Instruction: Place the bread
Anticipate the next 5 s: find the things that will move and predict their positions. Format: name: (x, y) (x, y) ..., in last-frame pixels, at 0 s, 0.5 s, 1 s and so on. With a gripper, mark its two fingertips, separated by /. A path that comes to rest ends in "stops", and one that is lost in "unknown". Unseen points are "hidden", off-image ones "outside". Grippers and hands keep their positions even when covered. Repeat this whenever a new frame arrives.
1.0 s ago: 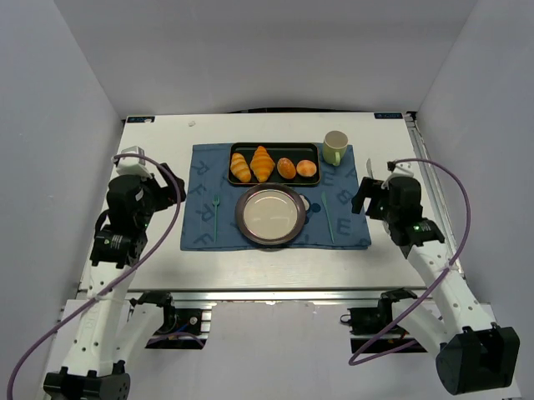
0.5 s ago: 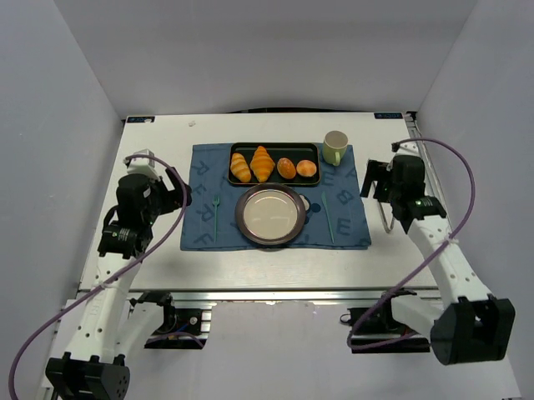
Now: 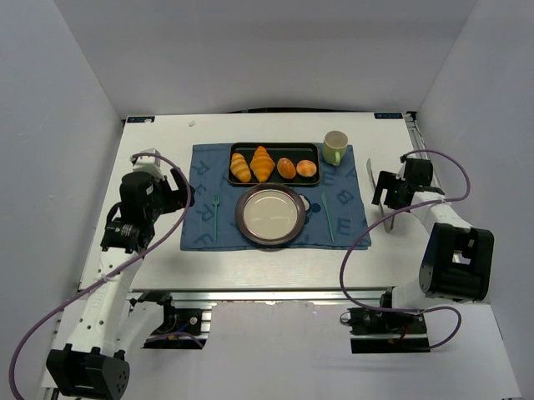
metal tongs: (386, 195) (386, 195) (386, 195) (387, 193) (389, 180) (371, 178) (329, 176) (322, 169) (320, 175) (317, 184) (318, 178)
robot's right gripper: (375, 200)/(399, 206) (377, 201)/(401, 205) (372, 205)/(396, 208) (377, 199)/(394, 201) (381, 186)/(398, 190) (363, 179)/(379, 181) (318, 182)/(333, 182) (313, 170)/(327, 169) (313, 178)/(328, 177) (312, 190)/(325, 189) (316, 189)/(322, 188)

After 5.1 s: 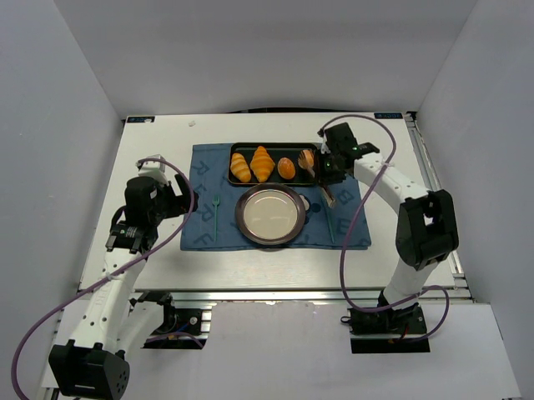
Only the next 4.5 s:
metal tongs: (318, 177) (314, 184) (291, 231) (288, 230) (287, 224) (323, 199) (393, 183) (399, 196) (390, 202) (391, 204)
round bread roll: (307, 159) (299, 159) (272, 209) stops
robot's right gripper: (316, 184)/(322, 183) (304, 192)/(312, 190) (287, 239)/(295, 236) (282, 239)/(297, 234) (281, 233)/(298, 227) (297, 209)/(316, 205) (383, 185)/(402, 190) (387, 200)/(403, 205) (380, 206)/(396, 212) (384, 204)/(407, 213)

